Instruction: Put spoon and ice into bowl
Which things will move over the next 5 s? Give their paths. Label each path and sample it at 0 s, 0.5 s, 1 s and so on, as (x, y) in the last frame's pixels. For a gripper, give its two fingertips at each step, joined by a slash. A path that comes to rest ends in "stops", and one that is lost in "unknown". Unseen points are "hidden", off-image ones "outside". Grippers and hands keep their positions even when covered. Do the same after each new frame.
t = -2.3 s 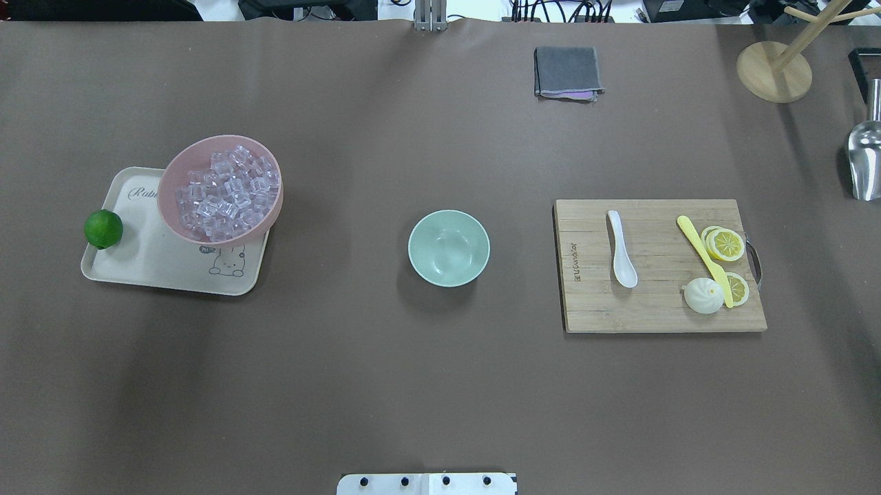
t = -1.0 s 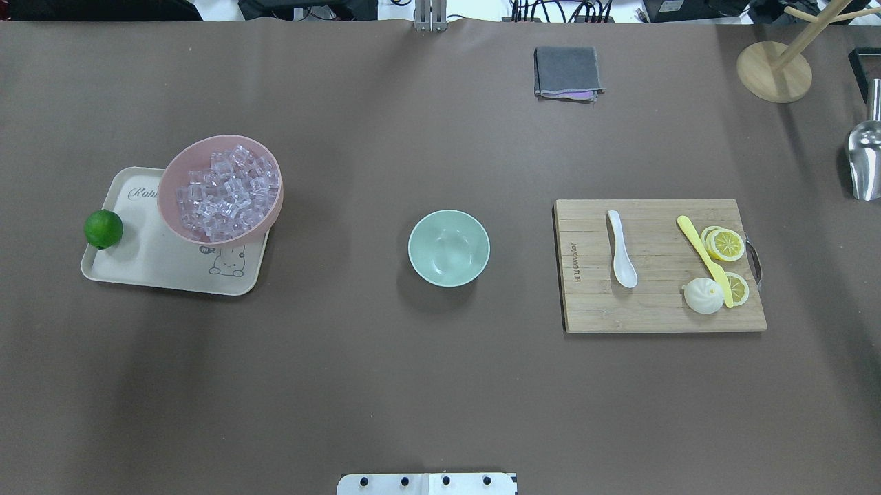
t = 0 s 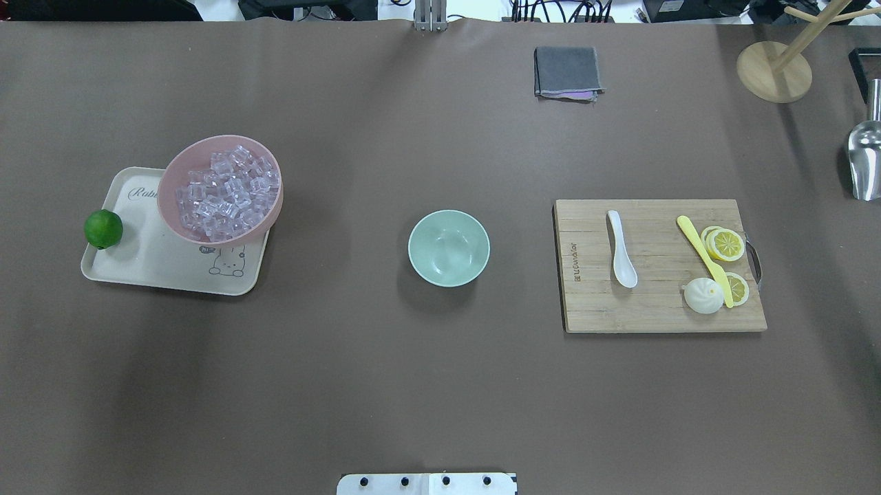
robot's left gripper: outside outside outside outside outside outside outside outside/(42, 105) (31, 103)/(81, 117) (51, 105)/(100, 119) (62, 106)/(111, 120)
robot's right gripper: outside outside outside outside outside outside (836, 160)/outside (722, 175)/(772, 166) (623, 213)/(671, 208) (594, 222)/(642, 219) (594, 228)/(639, 226)

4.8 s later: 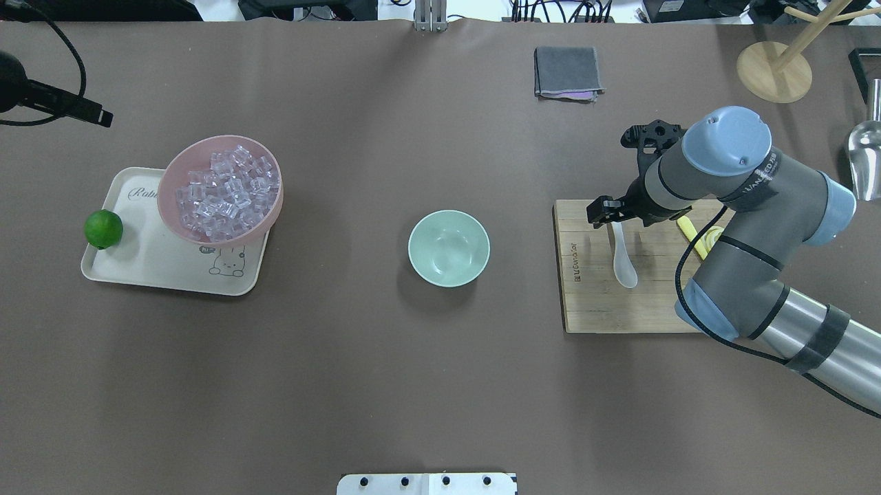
white ceramic spoon: (622, 253) (622, 253) (620, 256) (622, 252) (621, 241) (608, 229) (593, 222) (579, 215) (574, 212) (574, 212) (565, 213)
clear ice cube: (219, 209) (219, 209) (219, 209) (219, 209) (219, 209) (219, 209) (219, 209) (219, 209) (219, 209) (219, 209) (247, 189)
robot's left gripper: (59, 106)/(109, 120) (63, 106)/(112, 120) (67, 104)/(116, 118) (70, 102)/(118, 117) (79, 104)/(128, 117) (144, 132)/(192, 143) (192, 163)/(234, 173) (194, 183)/(233, 192) (191, 195)/(228, 204) (202, 203)/(226, 209) (210, 205)/(224, 208)
robot's right gripper: (595, 224)/(641, 222) (594, 236)/(629, 234) (598, 240)/(624, 239) (609, 233)/(617, 232) (609, 218)/(618, 218) (593, 204)/(601, 205) (580, 197)/(589, 197) (568, 190)/(576, 191) (563, 188)/(572, 189) stops

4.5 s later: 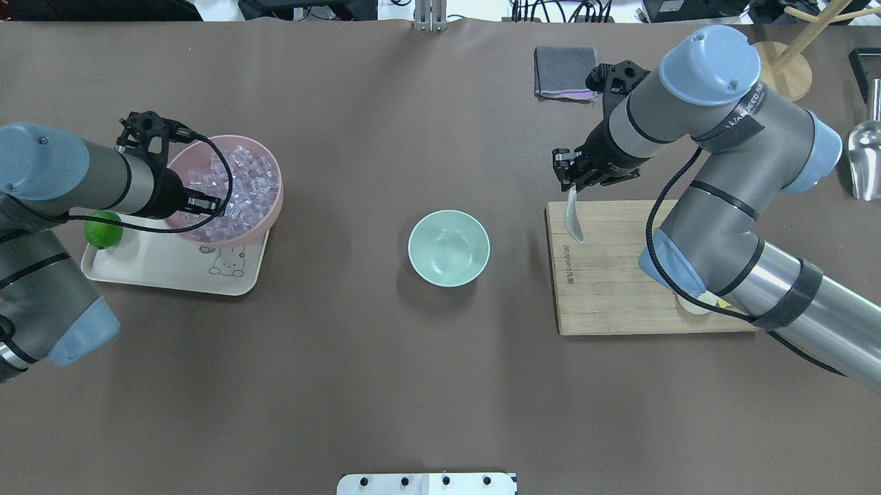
white ceramic spoon: (574, 212) (565, 213) (555, 215) (545, 216) (531, 219) (513, 226) (490, 238) (455, 242) stops
clear ice cube: (219, 209) (247, 189) (276, 169) (316, 160) (401, 196) (449, 228) (439, 259) (439, 253) stops
robot's left gripper: (202, 203)/(226, 209) (210, 205)/(224, 208) (215, 155)/(229, 157) (322, 160)/(336, 157) (415, 196)/(430, 193) (430, 223)/(447, 219) (367, 194)/(418, 189) (248, 141)/(300, 138) (161, 116)/(212, 116) (9, 94)/(59, 98) outside
robot's right gripper: (563, 188)/(571, 188) (559, 187)/(568, 188) (546, 188)/(555, 188) (534, 191)/(543, 191) (520, 191)/(528, 191) (506, 198)/(515, 198) (480, 212)/(489, 213) (450, 217)/(459, 218) (438, 213)/(460, 215) (483, 204)/(540, 202) (649, 193)/(702, 183)

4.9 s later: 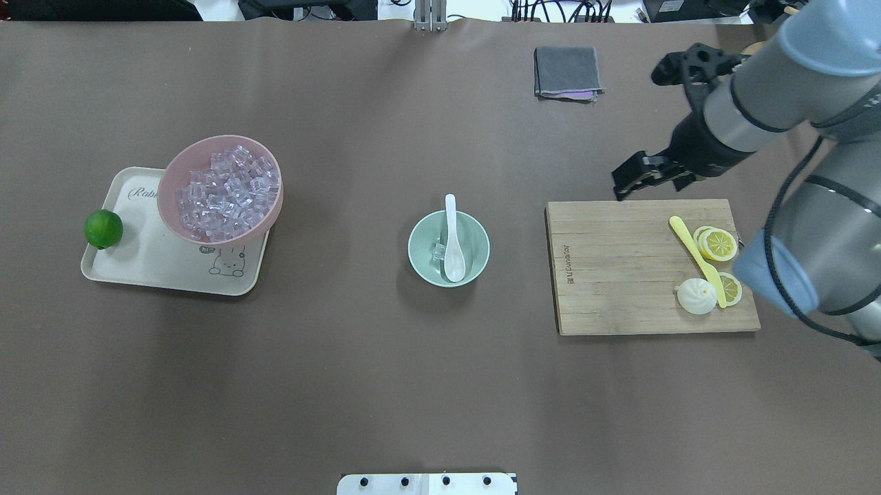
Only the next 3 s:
robot's right gripper: (621, 196)/(675, 186) (760, 197)/(814, 184) outside outside outside stops

